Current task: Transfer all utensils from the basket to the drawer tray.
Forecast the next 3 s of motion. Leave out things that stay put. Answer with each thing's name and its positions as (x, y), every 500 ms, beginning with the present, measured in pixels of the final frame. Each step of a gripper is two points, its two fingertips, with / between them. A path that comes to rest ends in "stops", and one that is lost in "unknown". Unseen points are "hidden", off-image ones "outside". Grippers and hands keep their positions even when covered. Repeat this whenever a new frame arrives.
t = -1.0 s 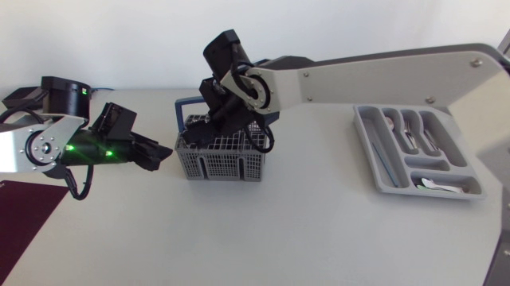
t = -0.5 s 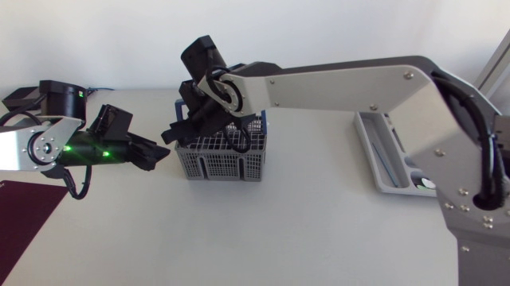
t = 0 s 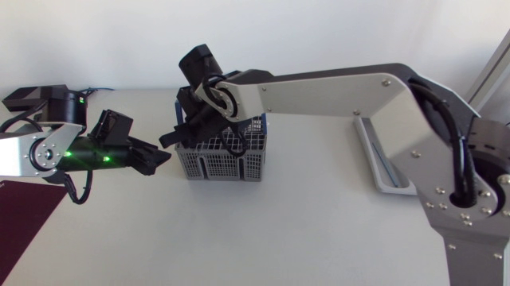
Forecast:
small metal spoon: hidden hidden hidden (194, 102) (288, 118) (417, 152) (443, 174)
robot's left gripper: (158, 147)/(172, 155) (159, 150)/(173, 158) (162, 151)/(176, 160) (163, 151)/(177, 160) (170, 151)/(185, 161) (185, 145)/(200, 155) (187, 146)/(202, 156)
robot's right gripper: (182, 142)/(186, 141) (182, 145)/(182, 145) (180, 135)/(181, 134) (181, 98)/(181, 98) (284, 98)/(284, 98) (419, 142)/(419, 142) (450, 163)/(450, 163)

